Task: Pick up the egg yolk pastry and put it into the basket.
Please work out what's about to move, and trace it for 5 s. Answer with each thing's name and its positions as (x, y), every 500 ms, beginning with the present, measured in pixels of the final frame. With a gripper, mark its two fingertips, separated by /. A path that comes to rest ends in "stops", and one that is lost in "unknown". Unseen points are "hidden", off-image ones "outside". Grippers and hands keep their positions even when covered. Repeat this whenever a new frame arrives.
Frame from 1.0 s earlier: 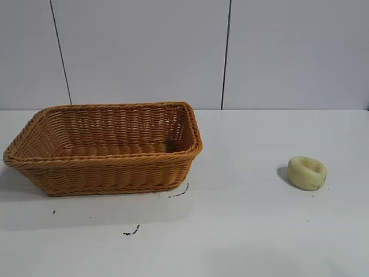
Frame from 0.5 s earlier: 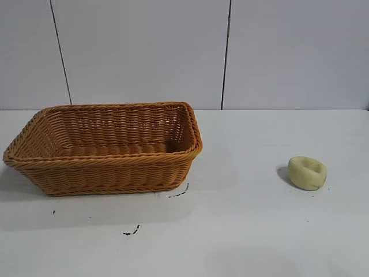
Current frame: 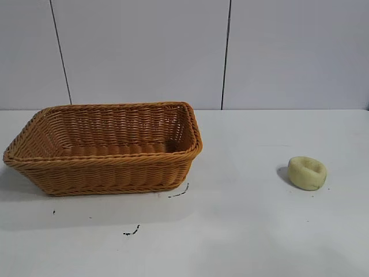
pale yellow egg yolk pastry: (307, 173) (307, 173) (307, 173) (307, 173) (307, 173) (307, 172) (306, 154) (304, 84) (217, 68) (136, 131) (119, 152)
robot's right gripper: outside outside (322, 113)/(360, 117) (297, 149)/(330, 148) (285, 169)/(317, 169) (293, 168)/(309, 168) (300, 159)/(305, 159) (302, 76)/(308, 77) (204, 67)/(209, 66) (115, 129)/(120, 128) (98, 140)/(126, 134)

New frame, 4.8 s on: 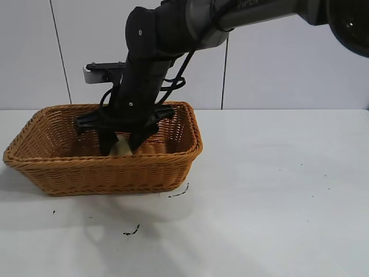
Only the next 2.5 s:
robot's right gripper: (103, 146)/(123, 142) (113, 90)/(144, 86) (218, 70)/(244, 68) (290, 65)/(318, 67) (326, 72)/(361, 75) outside

